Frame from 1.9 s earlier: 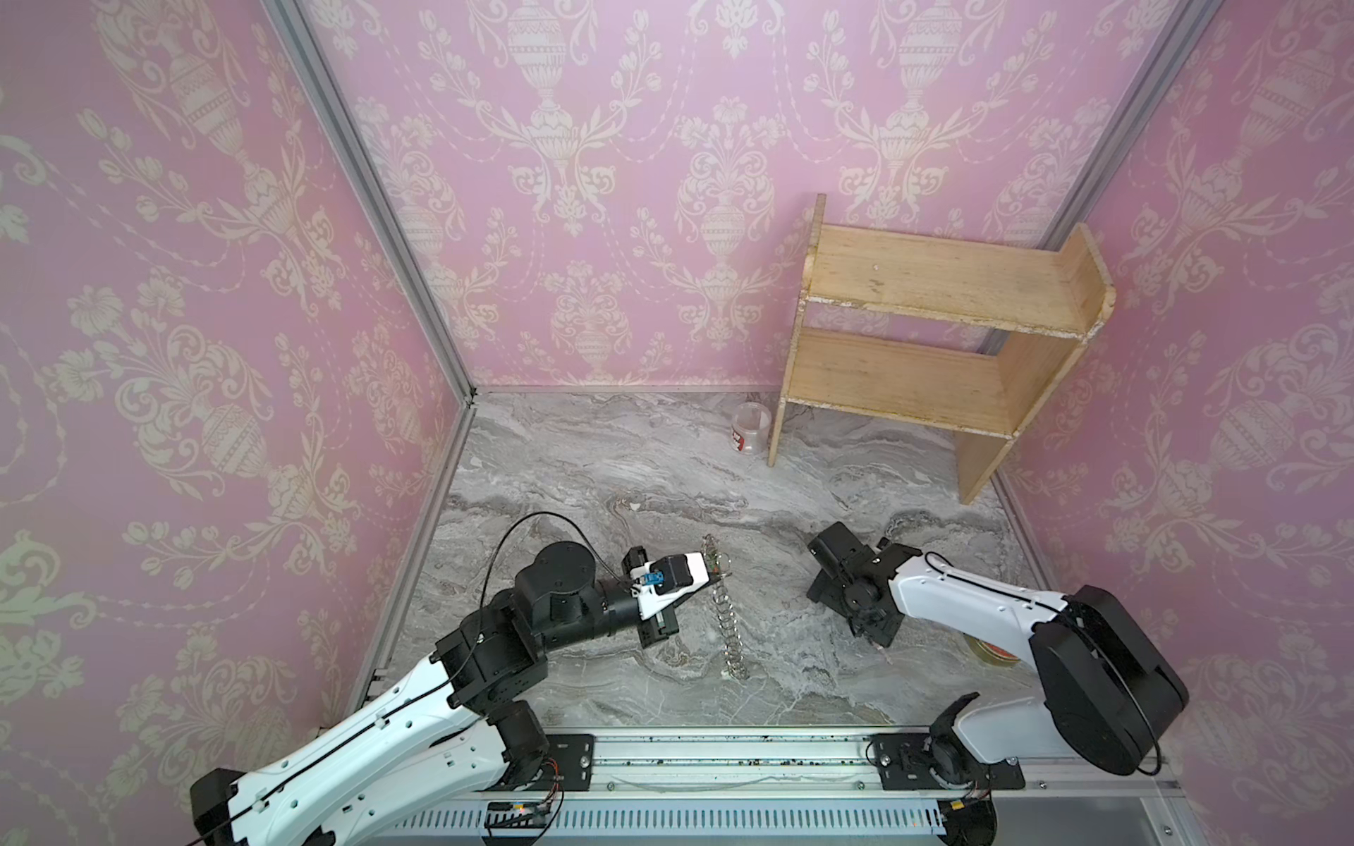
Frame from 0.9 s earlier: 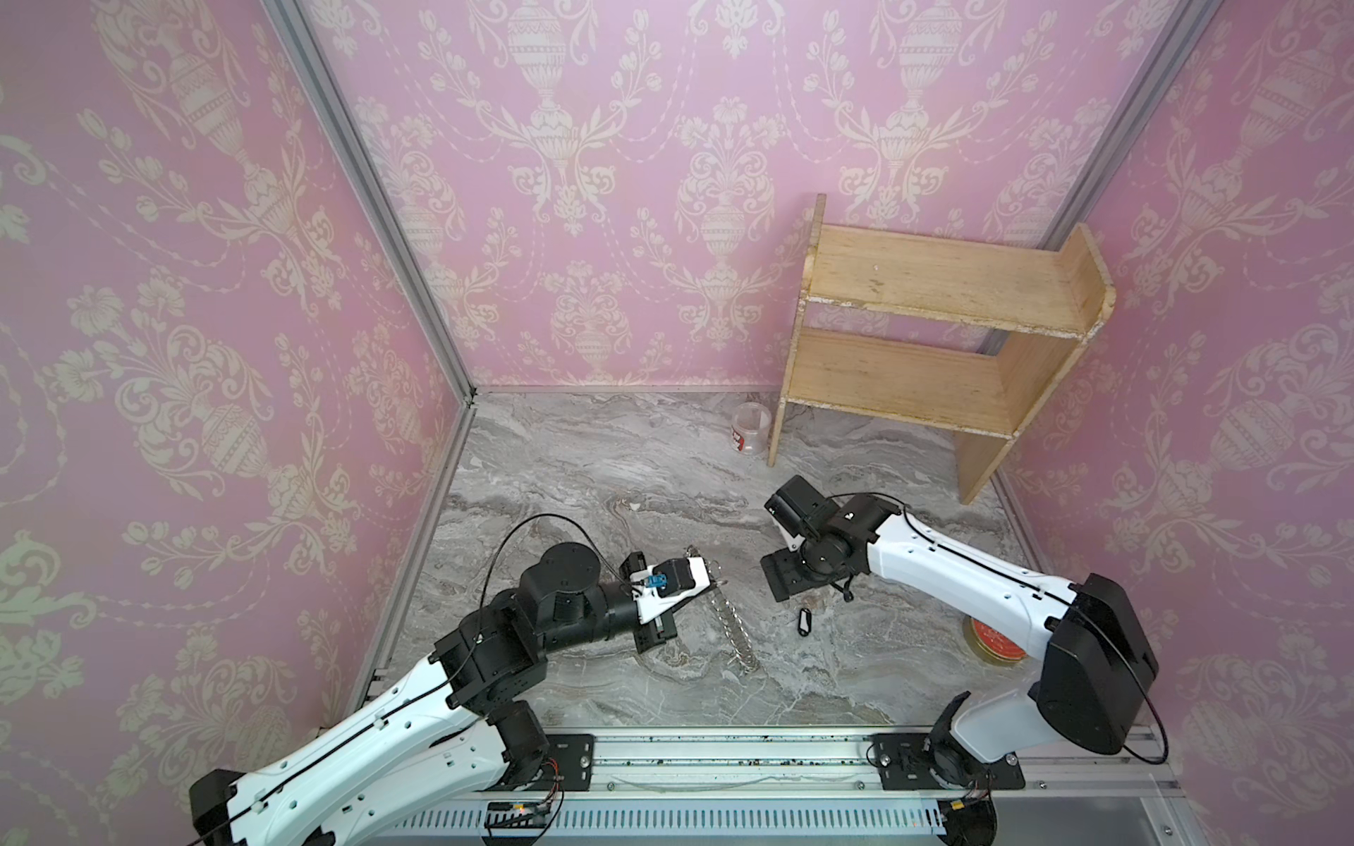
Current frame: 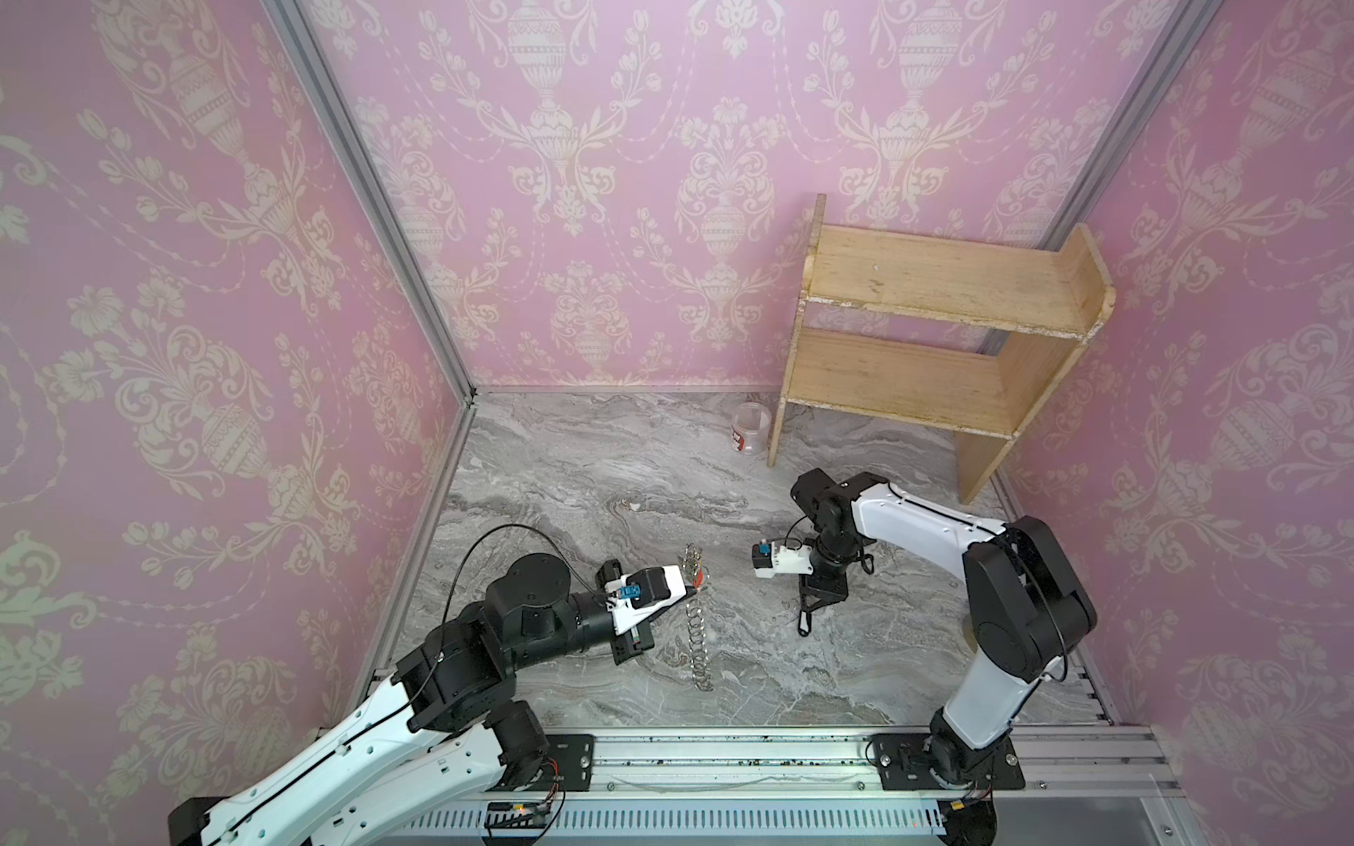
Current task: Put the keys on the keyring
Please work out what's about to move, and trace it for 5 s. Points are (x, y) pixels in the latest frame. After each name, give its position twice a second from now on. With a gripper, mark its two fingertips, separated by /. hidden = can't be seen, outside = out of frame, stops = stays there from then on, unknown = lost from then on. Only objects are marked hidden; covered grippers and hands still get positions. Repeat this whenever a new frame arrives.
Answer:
large metal keyring with red tag: (696, 618) (693, 616) (692, 618) (691, 620) (693, 618) (707, 611) (733, 609) (755, 608) (750, 603) stops
key with black tag: (804, 618) (804, 619) (804, 621) (801, 621) (781, 607) (756, 594) (764, 576) (776, 564) stops
robot's left gripper: (693, 591)/(694, 592) (693, 592)/(693, 593) (692, 592)/(692, 593) (688, 593)/(688, 594) (689, 593)/(689, 594) (701, 585)/(701, 586) (735, 573)/(735, 574) (747, 579)/(747, 580) (748, 573)/(748, 574) stops
robot's right gripper: (806, 610)/(805, 595) (803, 617)/(801, 603) (801, 616)/(800, 603) (801, 614)/(801, 613) (780, 586)/(780, 586) (757, 589)/(757, 588) (785, 555)/(785, 554) (794, 565)/(794, 565) (786, 581)/(786, 581) (780, 582)/(780, 581) (780, 569)/(780, 569)

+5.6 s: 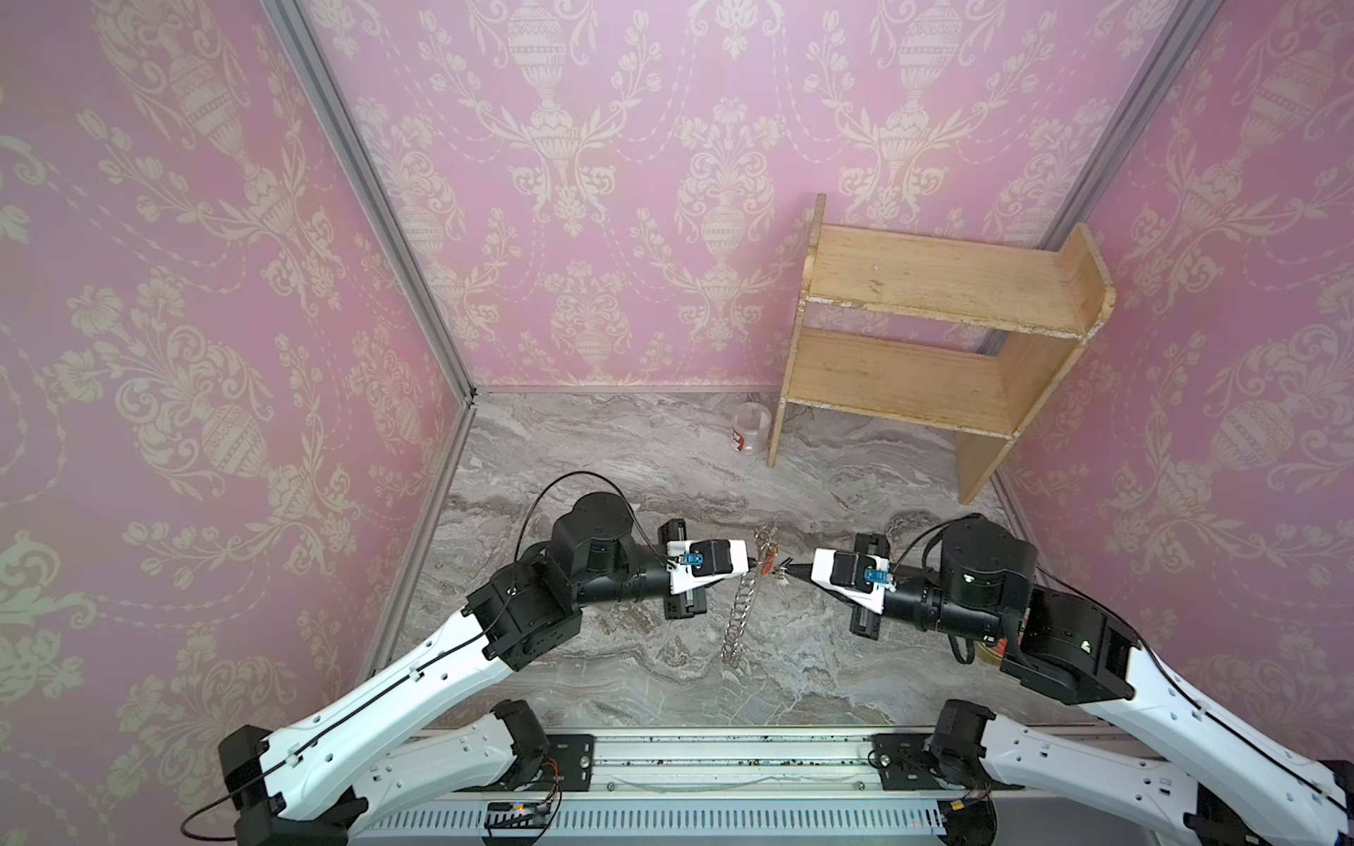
large metal keyring with red tag: (747, 594) (759, 590) (766, 592) (766, 594) (757, 596) (745, 599) (733, 601) (719, 604) (705, 606) (698, 610) (694, 614)
key with black tag: (779, 567) (776, 565) (774, 563) (773, 564) (775, 564) (779, 563) (780, 566) (765, 585) (750, 603) stops
robot's left gripper: (753, 563)/(753, 564) (757, 563)/(757, 564) (756, 562)/(756, 563) (756, 562)/(756, 563) (756, 564)/(756, 565) (750, 565)/(750, 566) (729, 571)/(729, 572) (716, 578)/(716, 579) (705, 581)/(705, 582) (700, 584)/(701, 585) (693, 588)/(693, 589)
robot's right gripper: (787, 569)/(787, 569) (788, 565)/(788, 565) (785, 563)/(785, 562) (781, 564)/(781, 564) (781, 562)/(781, 562) (813, 550)/(813, 550) (779, 540)/(779, 540) (771, 555)/(771, 555) (765, 595)/(771, 590) (761, 616)/(780, 601) (742, 612)/(761, 602)

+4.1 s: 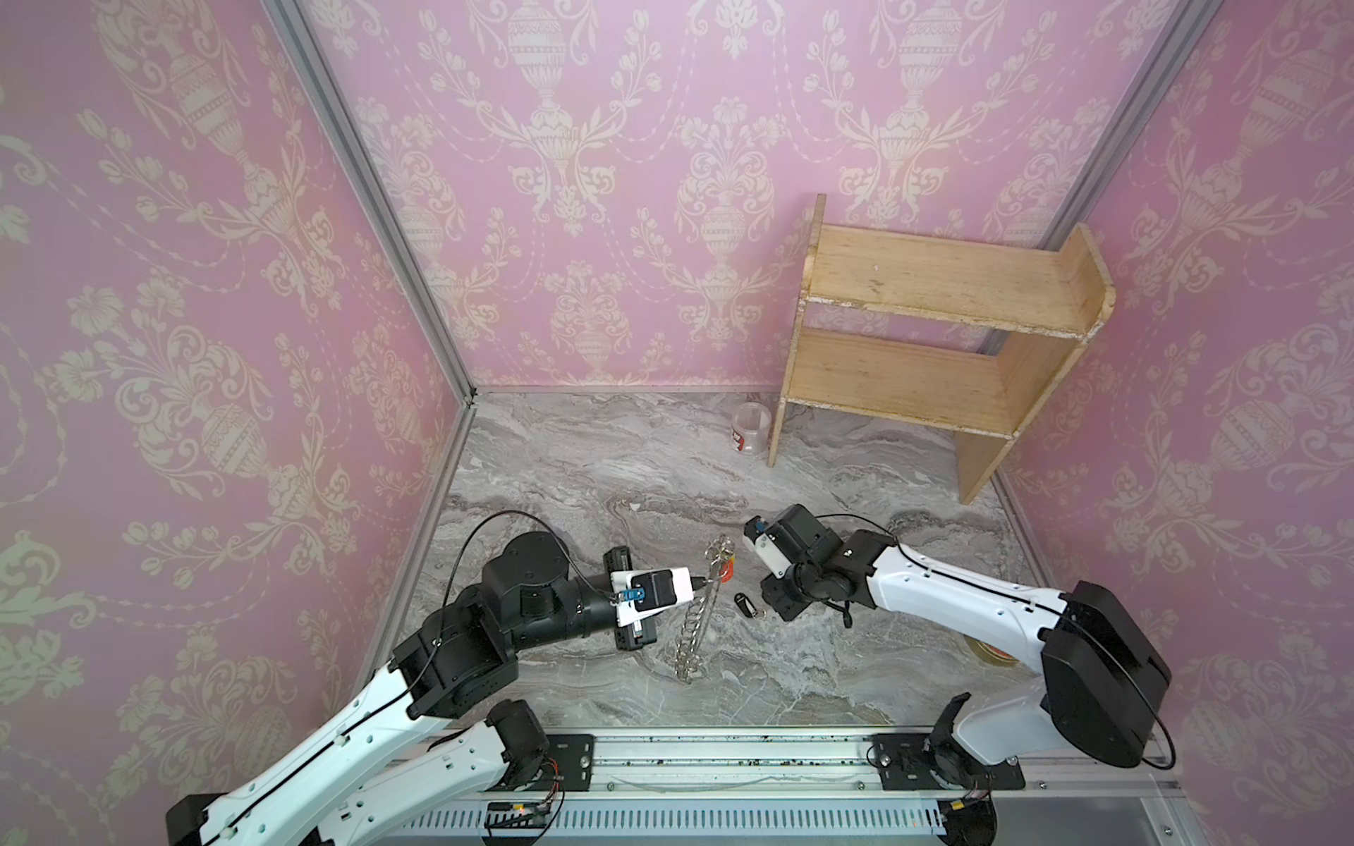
key with black tag: (747, 607) (747, 607) (744, 610) (737, 617) (735, 620) (735, 615) (734, 607) (732, 599) (745, 573) (740, 568) (725, 587)
robot's right gripper: (764, 598)/(777, 587) (759, 619)/(779, 605) (739, 616)/(758, 607) (717, 625)/(733, 617) (753, 613)/(765, 607) (748, 618)/(757, 608) (749, 619)/(754, 612) (748, 602)/(748, 602) (760, 577)/(760, 576) (759, 569)/(759, 568) (733, 594)/(733, 594)

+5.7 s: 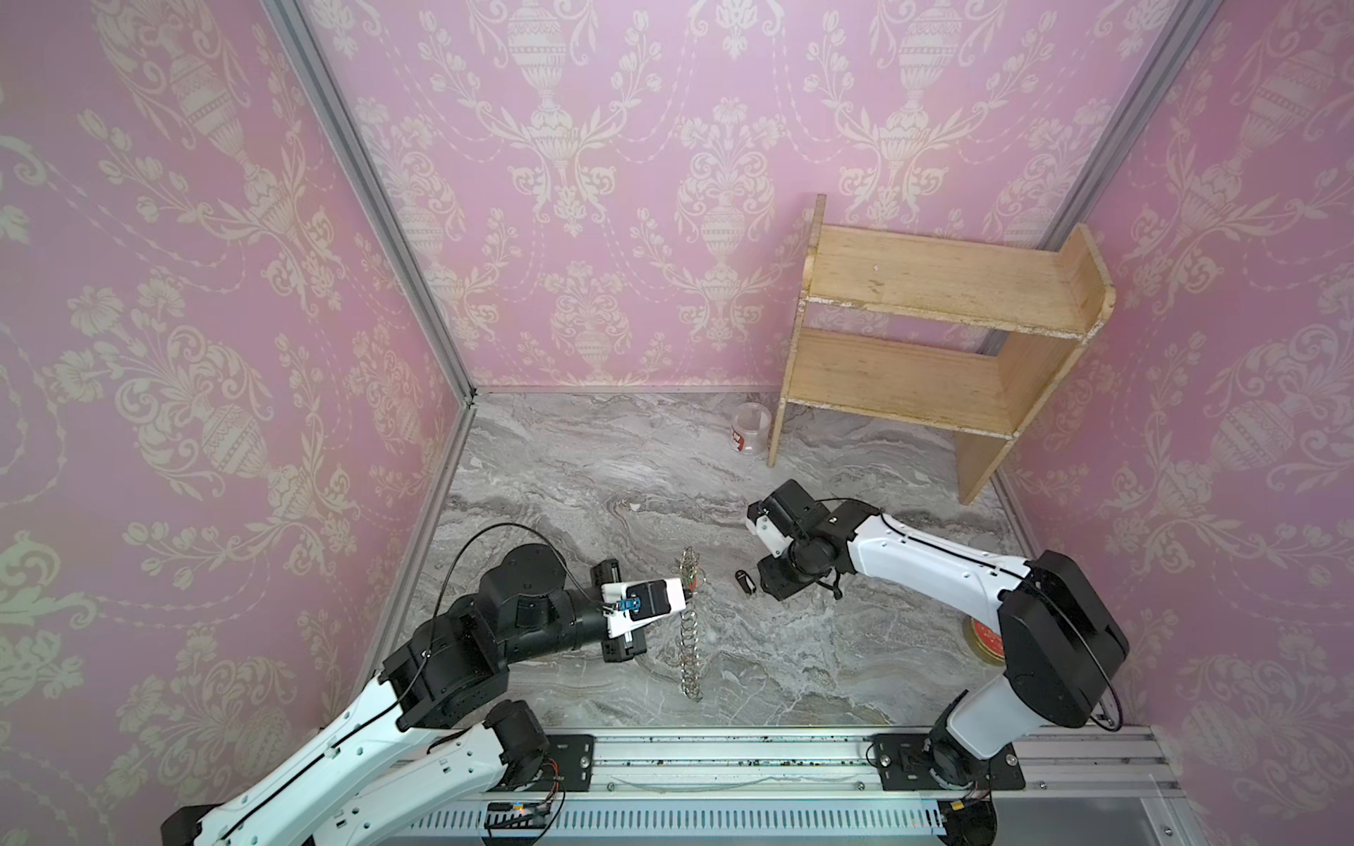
key with black tag: (747, 584) (745, 583) (745, 582) (757, 574) (771, 566) (754, 575) (757, 578) stops
robot's right gripper: (763, 587)/(780, 577) (761, 588)/(772, 577) (757, 592)/(763, 584) (761, 570)/(761, 570) (796, 585)/(796, 585) (743, 577)/(743, 577) (781, 578)/(798, 577) (762, 592)/(774, 574) (770, 593)/(784, 578) (762, 585)/(776, 571) (764, 573)/(784, 556)

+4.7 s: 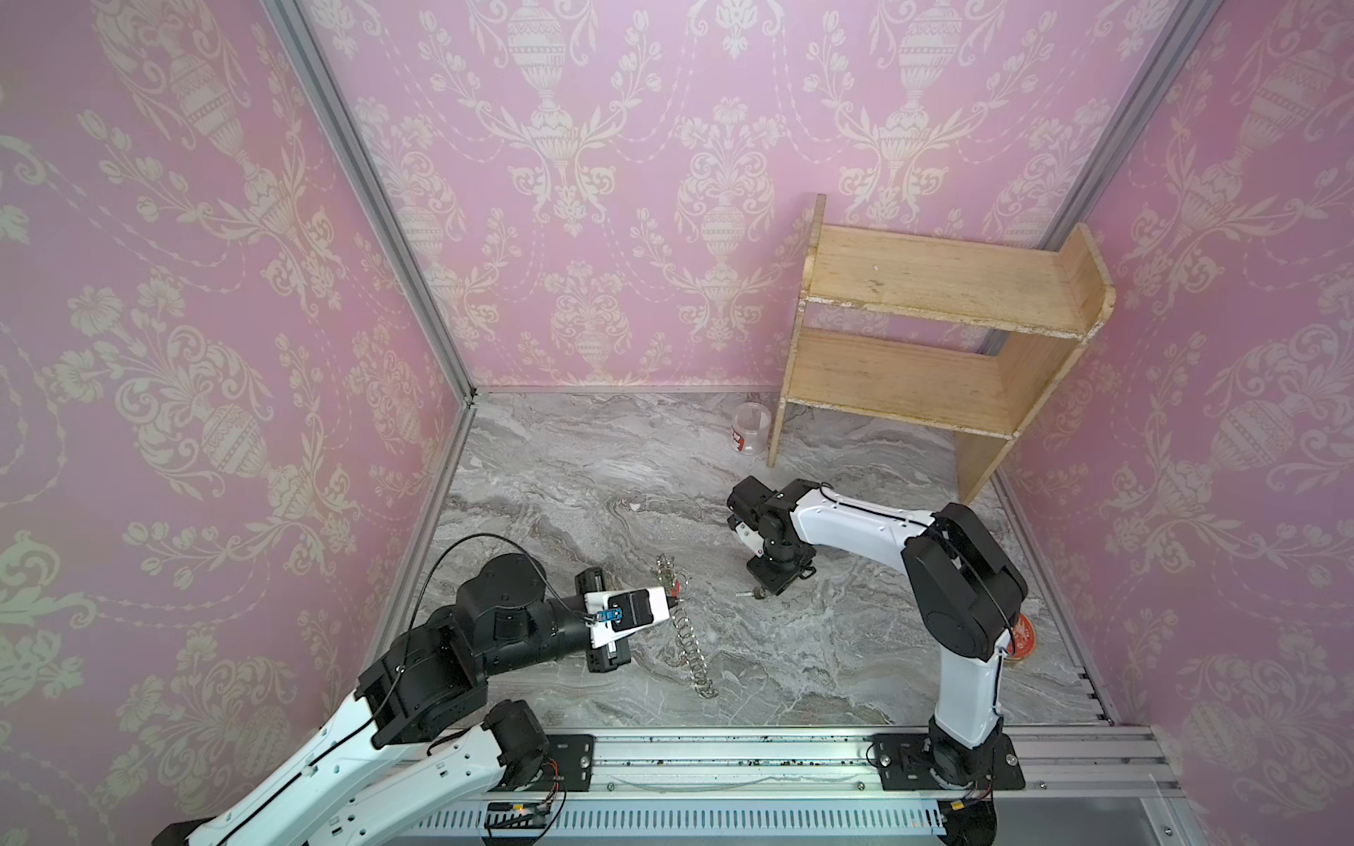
key with black tag: (762, 584) (766, 582) (783, 601) (781, 601) hidden hidden hidden hidden hidden (757, 567) (755, 541)
robot's right gripper: (771, 588)/(785, 574) (748, 562)/(770, 544) (798, 595)/(819, 573) (793, 596)/(810, 571) (789, 621)/(785, 602) (774, 605)/(769, 591) (774, 606)/(768, 592) (775, 606)/(770, 594) (772, 597)/(772, 597) (769, 561)/(769, 560) (756, 535)/(756, 535)

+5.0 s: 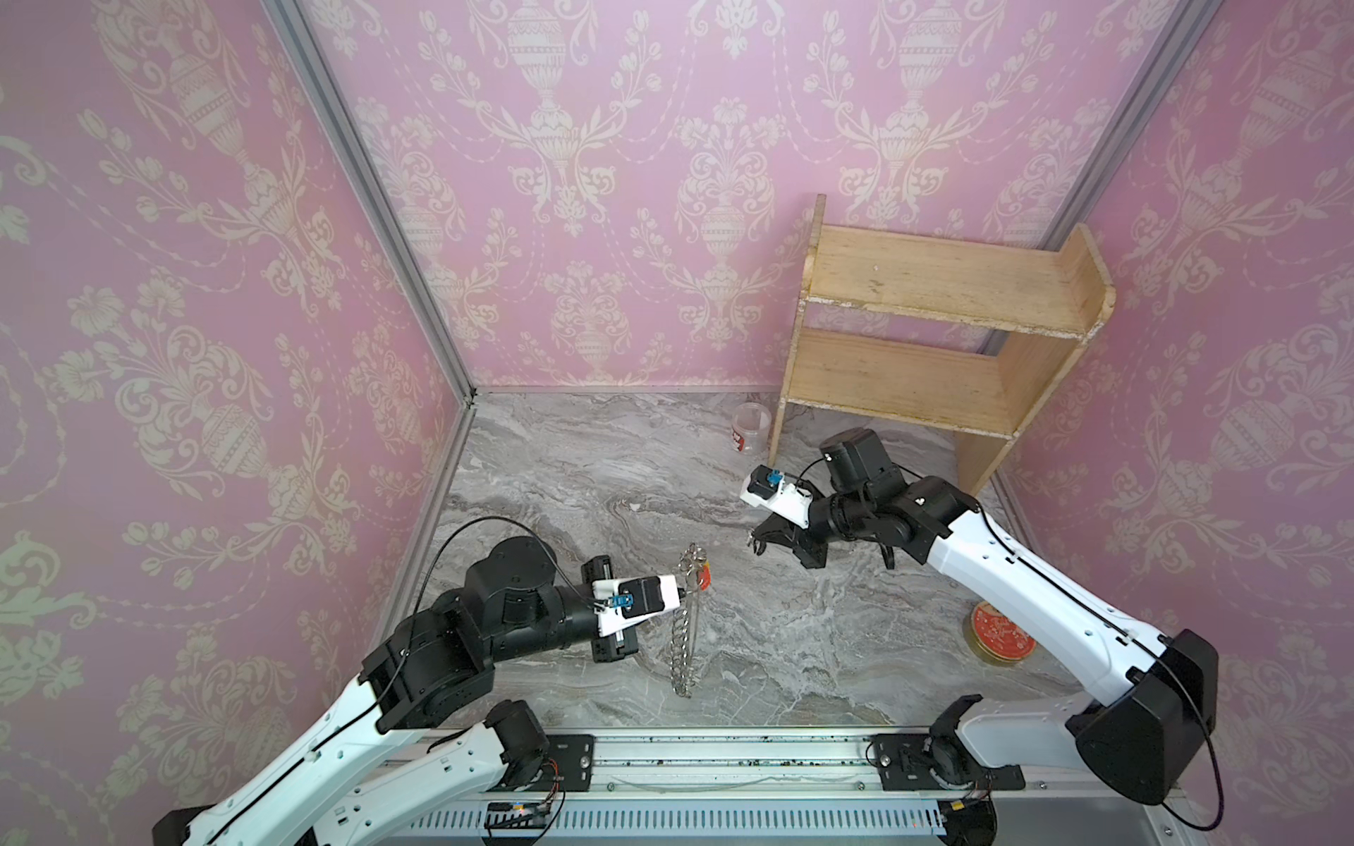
large metal keyring with red tag: (688, 620) (700, 611) (719, 609) (731, 600) stops
key with black tag: (755, 541) (757, 537) (756, 582) stops
robot's left gripper: (683, 592)/(683, 593) (703, 578)/(703, 580) (722, 576)/(723, 577) (733, 571)/(733, 572) stops
robot's right gripper: (756, 535)/(756, 535) (769, 527)/(769, 527) (768, 569)/(768, 569) (768, 586)/(768, 586) (765, 576)/(765, 576) stops

